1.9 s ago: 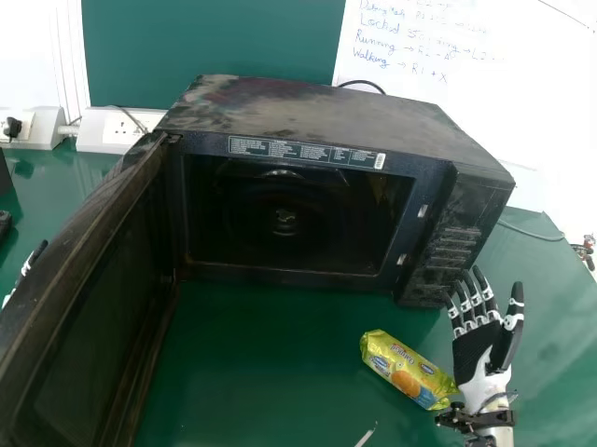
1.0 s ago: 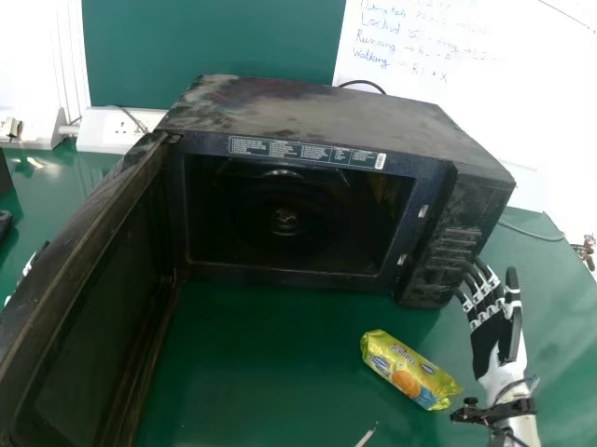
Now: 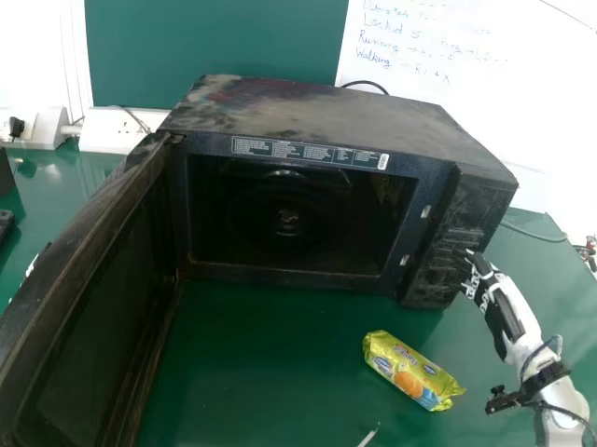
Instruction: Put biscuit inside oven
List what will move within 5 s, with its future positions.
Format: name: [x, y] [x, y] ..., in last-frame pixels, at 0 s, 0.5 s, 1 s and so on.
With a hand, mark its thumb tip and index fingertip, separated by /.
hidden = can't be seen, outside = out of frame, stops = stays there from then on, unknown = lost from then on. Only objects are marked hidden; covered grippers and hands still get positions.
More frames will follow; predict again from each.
right robot hand: [474, 254]/[458, 249] [454, 269]/[448, 262] [439, 297]/[438, 284] [421, 324]/[428, 300] [405, 349]/[419, 315] [402, 365]/[419, 328] [398, 380]/[419, 341] [398, 388]/[424, 346] [389, 393]/[416, 346] [378, 385]/[407, 338] [380, 383]/[407, 338]

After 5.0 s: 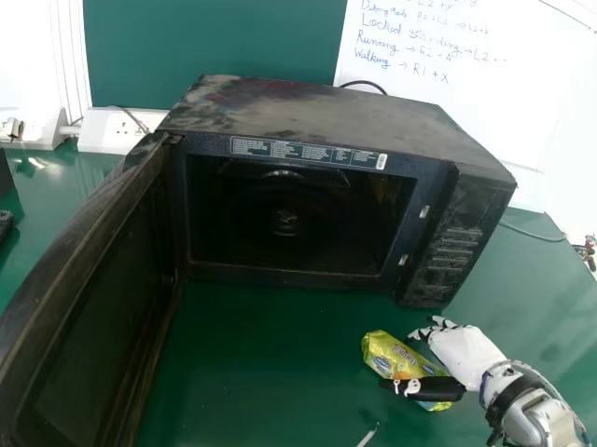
yellow biscuit packet: [409, 370] [409, 370] [409, 370] [408, 369] [406, 367] [404, 365] [408, 359] [409, 358] [408, 360] [396, 357] [385, 334]
right robot hand: [380, 383]/[407, 338] [381, 386]/[409, 343] [382, 386]/[409, 343] [382, 386]/[410, 343] [382, 384]/[410, 342] [382, 383]/[410, 341] [393, 362]/[417, 340] [399, 353]/[420, 341] [397, 353]/[418, 342] [386, 349]/[407, 337] [376, 327]/[396, 315]

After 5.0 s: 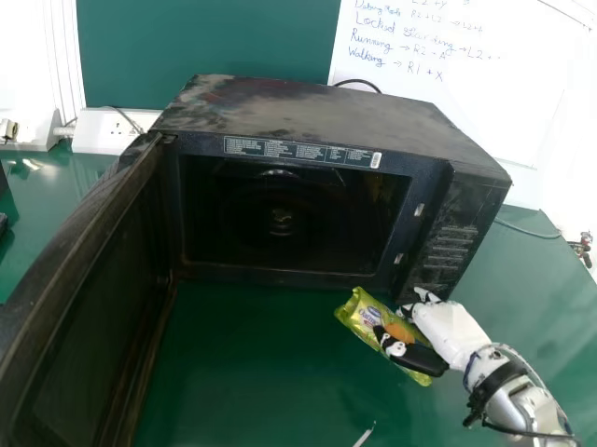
yellow biscuit packet: [385, 334] [368, 316] [339, 300] [313, 285] [297, 269] [288, 253] [285, 243] [282, 234] [283, 229] stops
right robot hand: [376, 327]/[396, 315] [358, 308]/[379, 296] [328, 293]/[350, 279] [302, 276]/[324, 263] [286, 261]/[310, 247] [277, 244]/[301, 233] [274, 233]/[298, 223] [271, 223]/[296, 215] [271, 218]/[295, 209] stops

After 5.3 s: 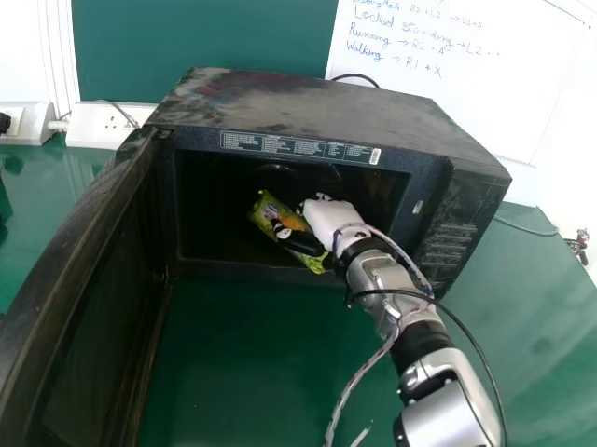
yellow biscuit packet: [288, 231] [285, 227] [282, 223] [280, 221] [278, 219] [277, 218] [278, 224] [279, 229] [280, 233] [280, 234] [273, 233]
right robot hand: [274, 221]/[298, 211] [269, 217]/[294, 207] [265, 213]/[290, 202] [265, 212]/[289, 201] [265, 211]/[289, 199] [265, 208]/[288, 197] [265, 201]/[286, 190] [264, 193]/[285, 183] [267, 193]/[289, 181] [273, 204]/[303, 187] [293, 218]/[316, 205]

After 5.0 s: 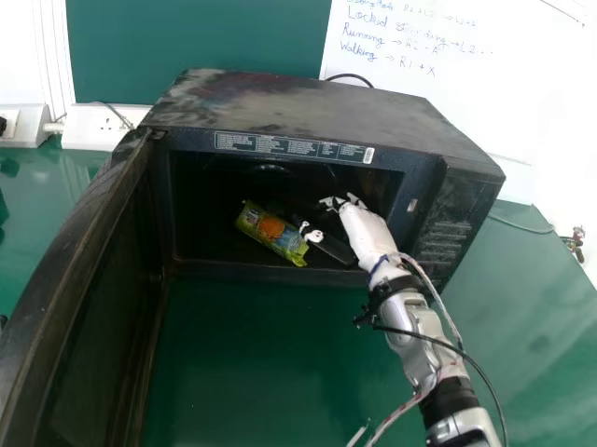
yellow biscuit packet: [273, 233] [282, 235] [285, 237] [284, 237] [282, 237] [282, 237] [284, 237] stops
black microwave door: [90, 321] [96, 323] [101, 325] [100, 325] [98, 325] [98, 325] [101, 326] [113, 329] [128, 333] [174, 325] [229, 315]
left robot hand: [2, 317]/[60, 279] [4, 315]/[65, 279] [5, 312]/[69, 279] [5, 312]/[69, 279] [7, 316]/[70, 281] [23, 328]/[74, 283] [50, 345]/[84, 285] [80, 364]/[102, 286] [111, 383]/[122, 288] [146, 390]/[149, 286] [183, 395]/[178, 282]
right robot hand: [293, 218]/[316, 205] [318, 226]/[340, 215] [352, 246]/[363, 237] [409, 266]/[409, 253] [464, 286]/[449, 273] [491, 297]/[467, 287] [501, 310]/[477, 300] [513, 315]/[488, 305] [526, 317]/[500, 308] [532, 318]/[505, 308] [536, 318]/[508, 307]

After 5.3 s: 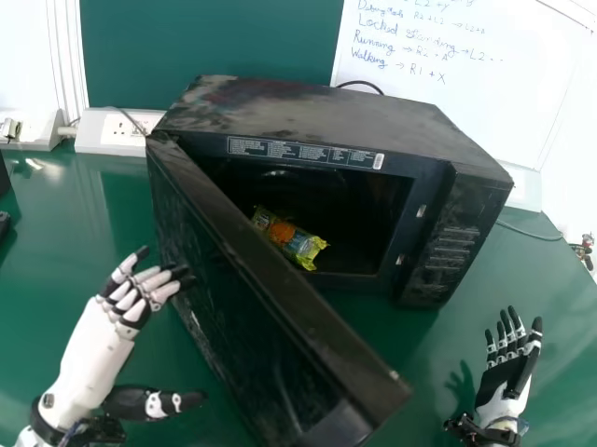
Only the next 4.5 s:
black microwave door: [261, 308] [276, 299] [286, 291] [293, 283] [300, 275] [306, 266] [307, 244] [302, 228] [301, 222] [301, 223]
left robot hand: [205, 398]/[195, 279] [222, 400]/[220, 283] [226, 400]/[233, 296] [230, 393]/[242, 291] [234, 386]/[250, 287] [233, 377]/[254, 279] [236, 356]/[256, 269] [238, 354]/[259, 268] [237, 350]/[259, 265] [238, 346]/[259, 263]
right robot hand: [538, 318]/[510, 306] [538, 319]/[511, 309] [537, 320]/[510, 309] [538, 323]/[514, 312] [538, 325]/[517, 314] [539, 331]/[521, 318] [540, 328]/[522, 317] stops

